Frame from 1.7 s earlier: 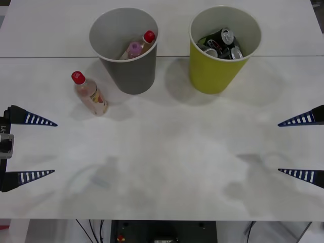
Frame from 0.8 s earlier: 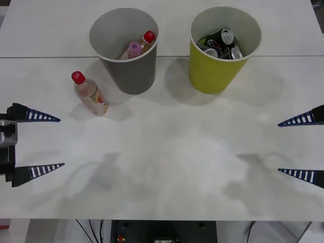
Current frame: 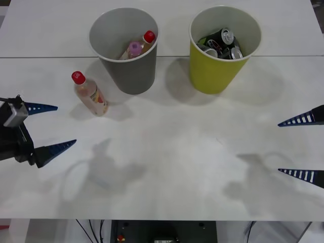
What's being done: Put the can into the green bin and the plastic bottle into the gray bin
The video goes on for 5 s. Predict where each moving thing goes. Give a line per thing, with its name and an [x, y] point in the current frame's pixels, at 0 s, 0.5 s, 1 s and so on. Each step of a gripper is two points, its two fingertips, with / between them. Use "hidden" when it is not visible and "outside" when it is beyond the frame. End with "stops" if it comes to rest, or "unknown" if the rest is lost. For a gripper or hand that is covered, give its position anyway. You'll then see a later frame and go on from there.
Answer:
red-capped plastic bottle with peach label: [91, 95] [91, 95] [91, 95] [91, 95] [91, 95] [91, 95] [91, 95] [91, 95] [90, 95] [82, 94] [62, 91]
robot's left gripper: [73, 141]/[56, 111] [73, 130]/[52, 105] [78, 125]/[54, 103] [88, 121]/[64, 101] [92, 115]/[70, 98] [99, 109]/[77, 93] [105, 103]/[83, 88] [106, 99]/[90, 88] [101, 96]/[95, 92] [94, 95]/[89, 91] [77, 92]/[72, 88]

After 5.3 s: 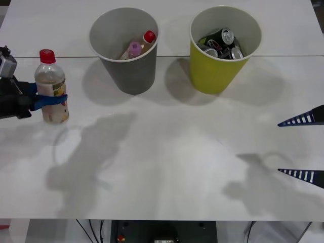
red-capped plastic bottle with peach label: [52, 89] [48, 63] [53, 35] [80, 11] [103, 1] [113, 12] [116, 35] stops
robot's left gripper: [64, 94]/[60, 90] [44, 85]/[40, 80] [64, 42]/[59, 37] [88, 19]/[83, 15] [114, 2]/outside [122, 4]/outside [113, 15]/[89, 0] [73, 48]/[54, 27] [49, 90]/[36, 57] [43, 124]/[38, 86] [43, 149]/[42, 110]

